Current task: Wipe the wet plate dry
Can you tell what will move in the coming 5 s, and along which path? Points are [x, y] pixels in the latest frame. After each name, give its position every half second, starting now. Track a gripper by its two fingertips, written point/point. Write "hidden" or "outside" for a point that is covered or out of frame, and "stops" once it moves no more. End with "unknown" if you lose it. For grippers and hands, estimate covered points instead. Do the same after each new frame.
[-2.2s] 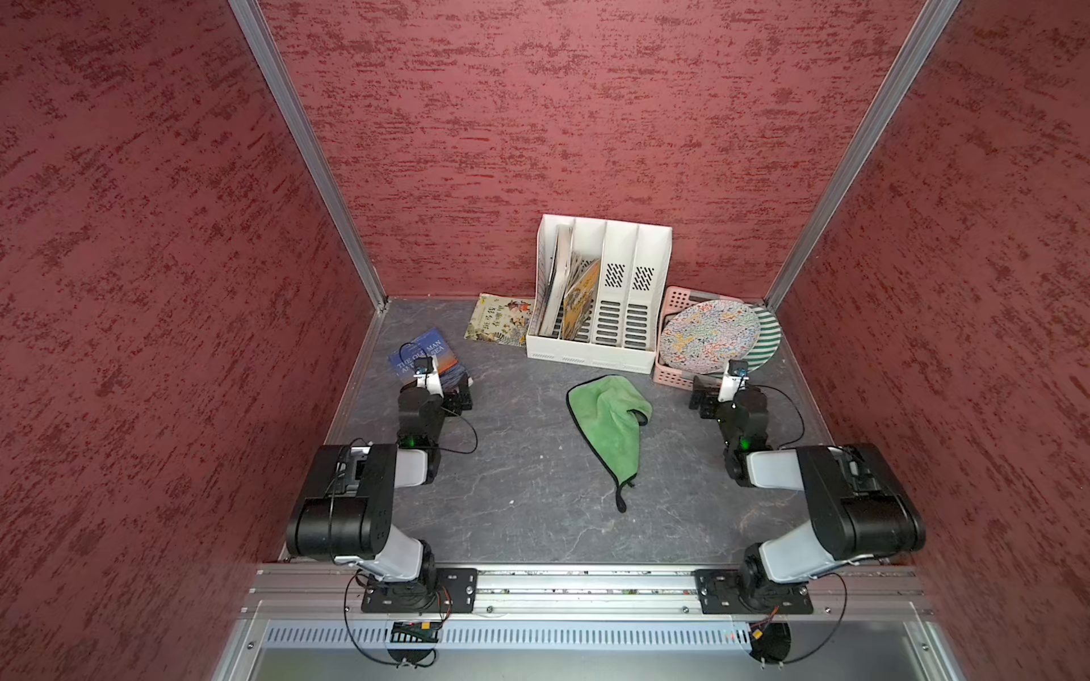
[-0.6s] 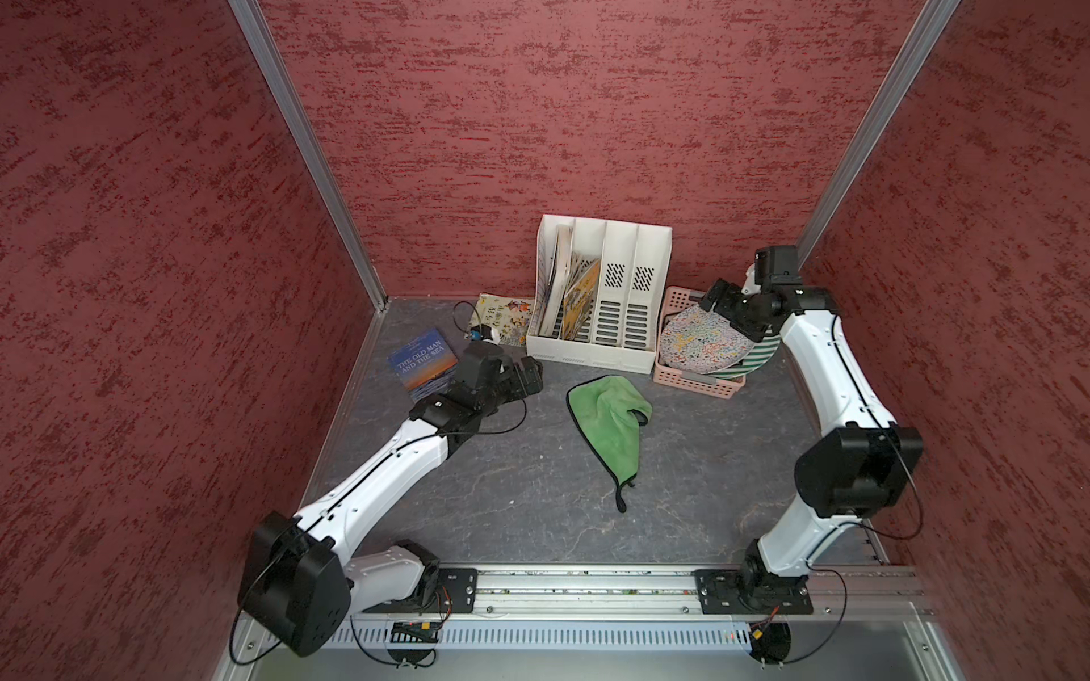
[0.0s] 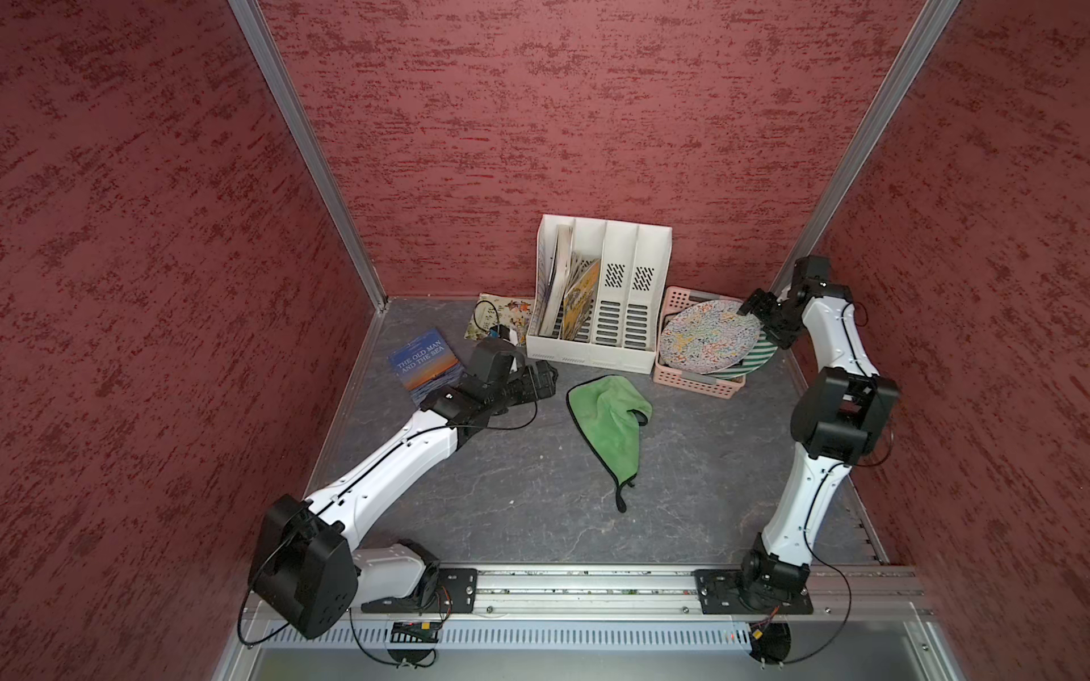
green cloth: [611, 424] [611, 424] [611, 424] [611, 424] [608, 400] [616, 319] [650, 325] [621, 292] [584, 291] [575, 304] [547, 271]
round multicolored speckled plate: [710, 335] [705, 330] [706, 313] [705, 288] [695, 323] [659, 331] [659, 306] [620, 317] [603, 307] [597, 283] [604, 235]
robot's left gripper: [519, 382]/[556, 373] [518, 387]/[556, 378] [533, 390]/[571, 383] [604, 388]/[641, 395] [602, 392]/[604, 392] [638, 311]/[641, 311] [677, 325]/[679, 325] [593, 293]/[595, 292] [626, 321]/[627, 321] [591, 268]/[592, 268] [531, 258]/[532, 257]
robot's right gripper: [741, 313]/[768, 337] [742, 322]/[744, 324] [746, 307]/[747, 309] [748, 292]/[749, 294] [744, 322]/[746, 324] [694, 325]/[696, 327] [686, 309]/[687, 311] [667, 308]/[667, 309] [652, 298]/[653, 300] [611, 290]/[611, 292] [668, 238]/[668, 240]

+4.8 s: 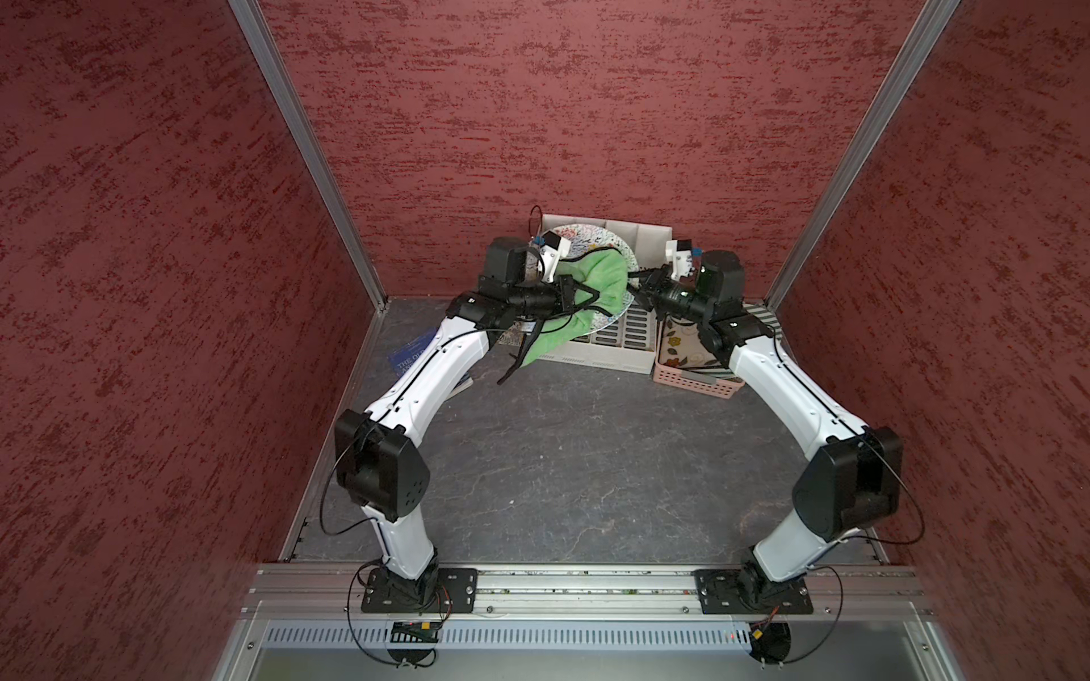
green cloth: [582, 300] [508, 238] [539, 181] [591, 228] [564, 201] [535, 254] [547, 271] [511, 279] [523, 277] [529, 265] [514, 237]
round multicolored speckled plate: [584, 279] [627, 186] [592, 198] [599, 137] [572, 157] [603, 146] [561, 207] [533, 279] [564, 237] [548, 212] [561, 182]
robot's left gripper: [595, 295]/[596, 295] [505, 205]/[505, 204] [542, 154]/[541, 153] [586, 177]/[585, 176] [543, 148]/[542, 147] [546, 228]/[546, 227] [556, 248]/[558, 247] [501, 266]/[503, 265] [557, 286]/[559, 286] [550, 252]/[552, 252] [493, 232]/[493, 231]
robot's right gripper: [620, 275]/[621, 277] [682, 209]/[681, 210] [645, 222]/[644, 224] [654, 162]/[652, 163] [629, 196]/[627, 198] [655, 155]/[654, 157] [600, 224]/[601, 226] [585, 277]/[586, 278] [617, 225]/[617, 227] [576, 233]/[577, 234] [656, 165]/[654, 167]

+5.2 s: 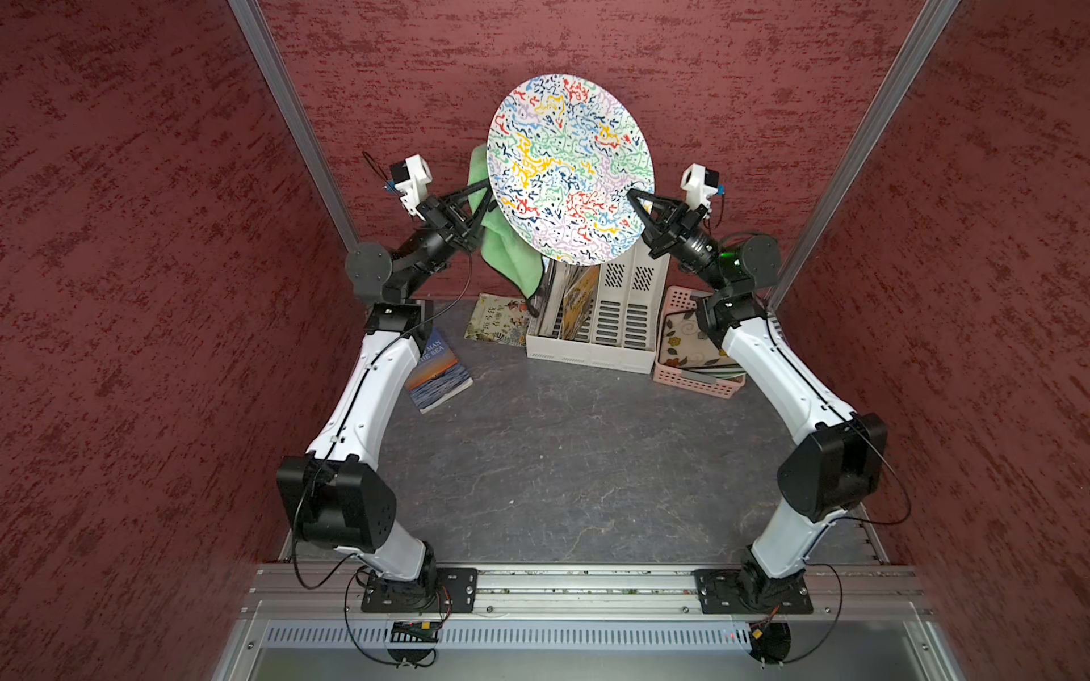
green cloth: [506, 225] [548, 230] [579, 254] [575, 263] [566, 276] [569, 282] [551, 268] [557, 260] [549, 249] [561, 250] [613, 245]
round multicolored speckled plate: [571, 169] [572, 137] [571, 101] [562, 113] [568, 213] [555, 235] [536, 280] [566, 221] [604, 189] [637, 159] [615, 138]
robot's left gripper: [496, 185]/[495, 184] [565, 161]/[563, 160] [530, 171]/[528, 170] [570, 233]/[569, 232] [583, 226]/[586, 225] [560, 268]/[562, 267] [565, 245]/[566, 244] [564, 243]/[566, 243] [555, 230]/[557, 229] [552, 173]/[552, 171] [611, 162]/[610, 161]
robot's right gripper: [632, 191]/[631, 192] [605, 167]/[602, 168] [616, 161]/[614, 163] [640, 129]/[639, 131] [603, 224]/[604, 226] [603, 243]/[605, 244] [579, 265]/[580, 267] [619, 227]/[620, 228] [681, 193]/[682, 195] [676, 198]/[675, 200] [630, 185]/[628, 186]

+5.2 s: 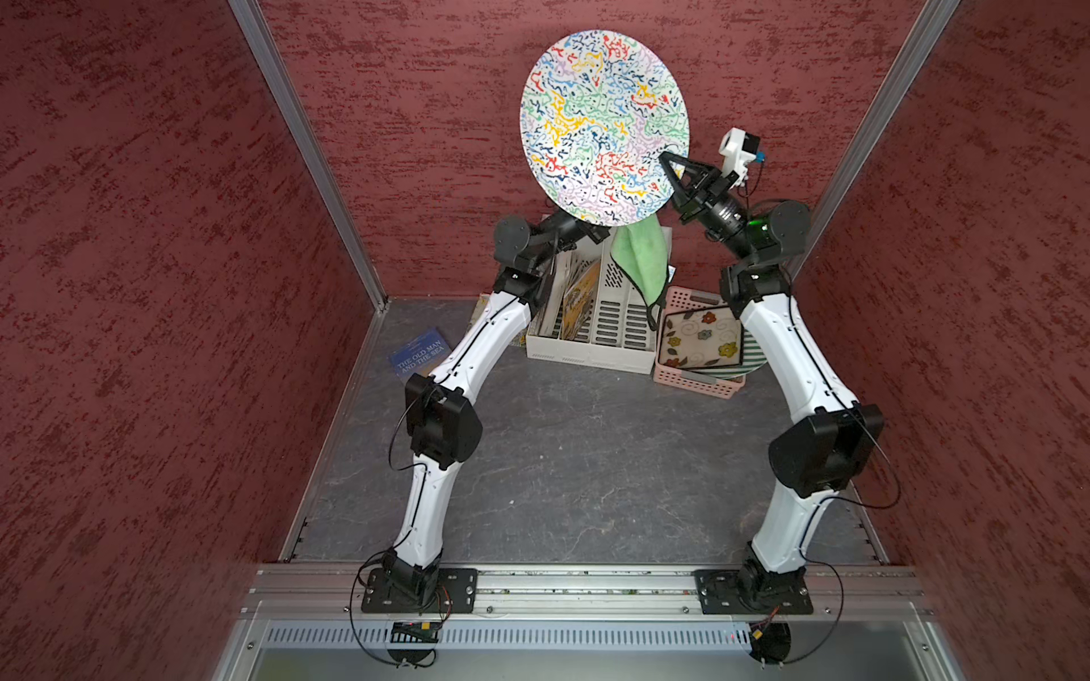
green cloth: [637, 242] hidden [598, 272] [519, 276] [526, 315] [528, 321] [529, 323] [531, 331] [533, 334] [543, 330] [589, 296]
round multicolored speckled plate: [605, 128] [565, 180] [657, 177] [589, 368] [567, 429] [572, 437] stops
square floral plate: [702, 337] [702, 337] [702, 337] [702, 337] [702, 337] [702, 337] [702, 337] [702, 337] [697, 332] [697, 320] [678, 269]
green striped plate: [732, 339] [732, 339] [732, 339] [732, 339] [732, 339] [732, 339] [732, 339] [729, 339] [719, 340] [700, 344] [700, 344]
robot's left gripper: [634, 180]/[633, 179] [583, 145]/[581, 144] [592, 231]/[592, 229] [529, 245]/[530, 244] [533, 289]/[535, 289] [535, 298]/[537, 298] [537, 298]/[539, 297] [541, 306]/[543, 306] [543, 309]/[545, 308] [553, 305]/[554, 304] [605, 274]/[607, 273]
robot's right gripper: [666, 154]/[665, 156] [628, 201]/[627, 202] [699, 202]/[699, 204] [630, 353]/[631, 353] [599, 407]/[600, 407] [610, 416]/[627, 417] [719, 309]/[736, 320] [729, 328]/[753, 342] [724, 335]/[726, 337] [723, 322]/[725, 324] [707, 280]/[708, 282]

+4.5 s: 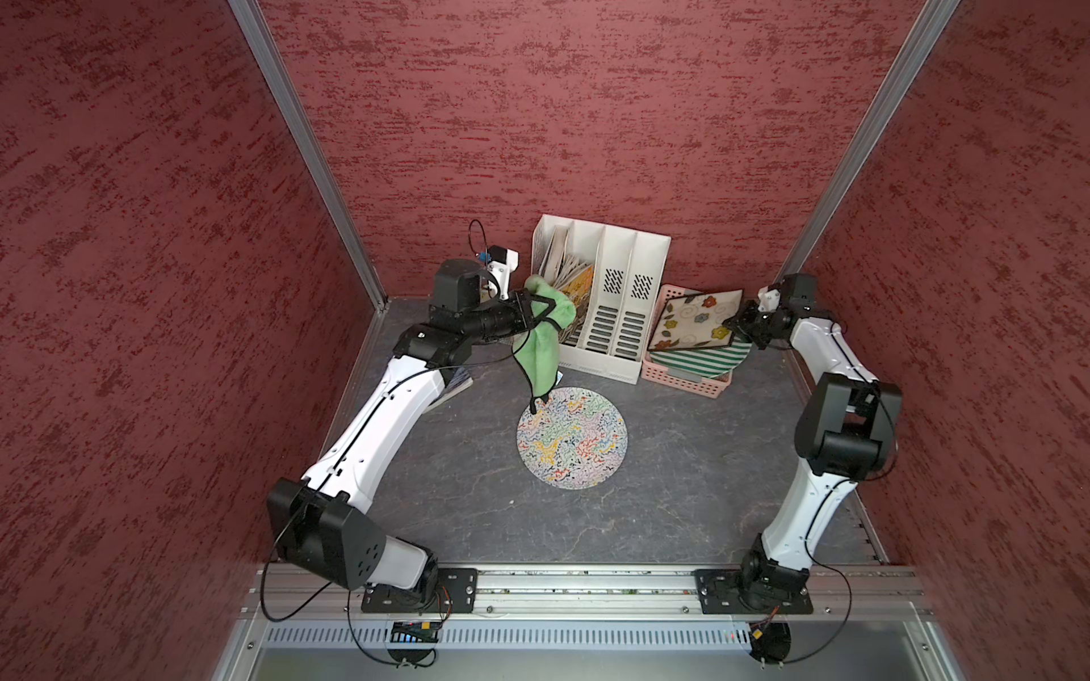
green cloth: [543, 330] [589, 296] [606, 306] [550, 295] [567, 285] [551, 267] [529, 253] [499, 221] [497, 214] [496, 208] [490, 172]
square floral plate: [697, 320] [678, 269] [608, 278] [588, 262] [575, 279] [547, 293] [581, 243] [638, 151] [601, 163] [564, 175] [550, 166]
robot's left gripper: [553, 305]/[554, 304] [605, 274]/[607, 273] [637, 291]/[639, 291] [563, 283]/[565, 283] [587, 273]/[589, 273] [519, 269]/[521, 268] [572, 266]/[573, 266] [494, 180]/[493, 179] [497, 145]/[496, 144] [483, 164]/[481, 163] [481, 119]/[480, 117]
robot's right gripper: [723, 322]/[725, 324] [707, 280]/[708, 282] [631, 281]/[632, 284] [620, 268]/[621, 270] [589, 292]/[590, 293] [600, 269]/[601, 270] [609, 244]/[610, 246] [678, 174]/[676, 177] [610, 207]/[608, 210] [608, 192]/[606, 194] [593, 189]/[591, 191]

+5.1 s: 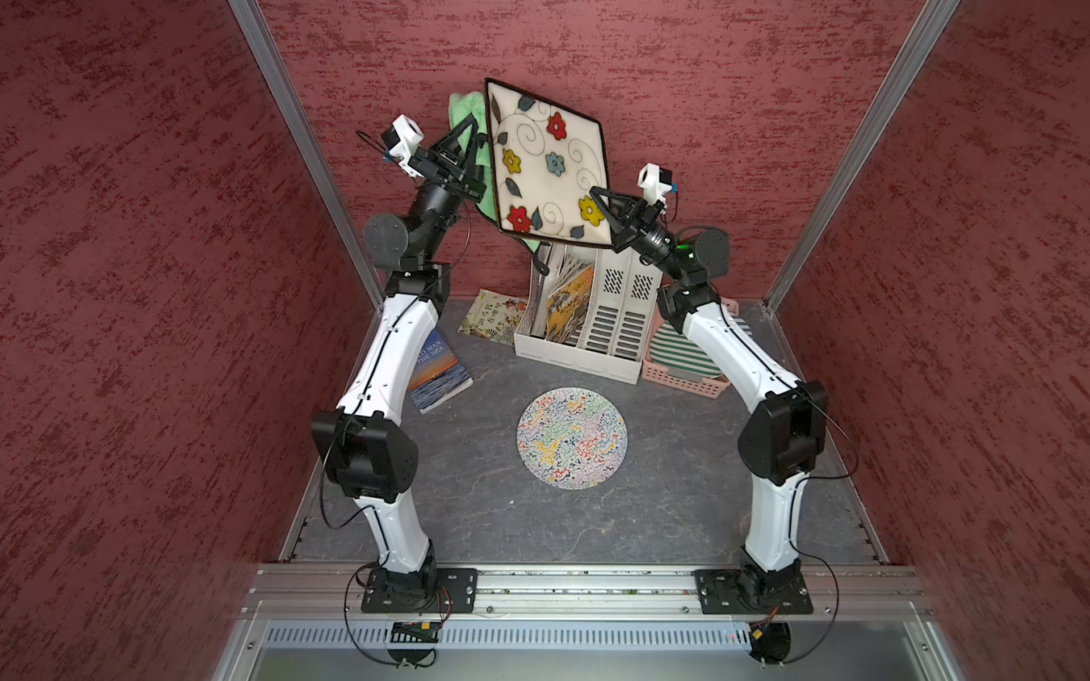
green cloth: [489, 167] [565, 208] [549, 179] [615, 260] [594, 250] [581, 267] [504, 266] [557, 272] [555, 249] [515, 234] [519, 196]
square floral plate: [548, 165] [540, 133] [559, 142] [605, 111] [583, 217] [577, 225] [560, 279] [586, 240] [545, 278] [622, 157] [574, 189]
robot's left gripper: [483, 119]/[482, 118] [563, 149]/[562, 147] [543, 122]/[542, 121] [608, 217]/[607, 216] [604, 215]/[606, 215] [591, 261]/[593, 261] [522, 240]/[524, 239] [576, 265]/[578, 265] [577, 240]/[579, 240] [495, 212]/[496, 211] [509, 154]/[508, 152]
robot's right gripper: [593, 189]/[591, 191] [599, 149]/[597, 151] [610, 169]/[608, 171] [656, 129]/[655, 131] [610, 230]/[612, 232] [614, 226]/[616, 228] [596, 272]/[598, 274] [622, 238]/[623, 240] [583, 253]/[584, 255] [682, 168]/[681, 171] [624, 199]/[623, 201]

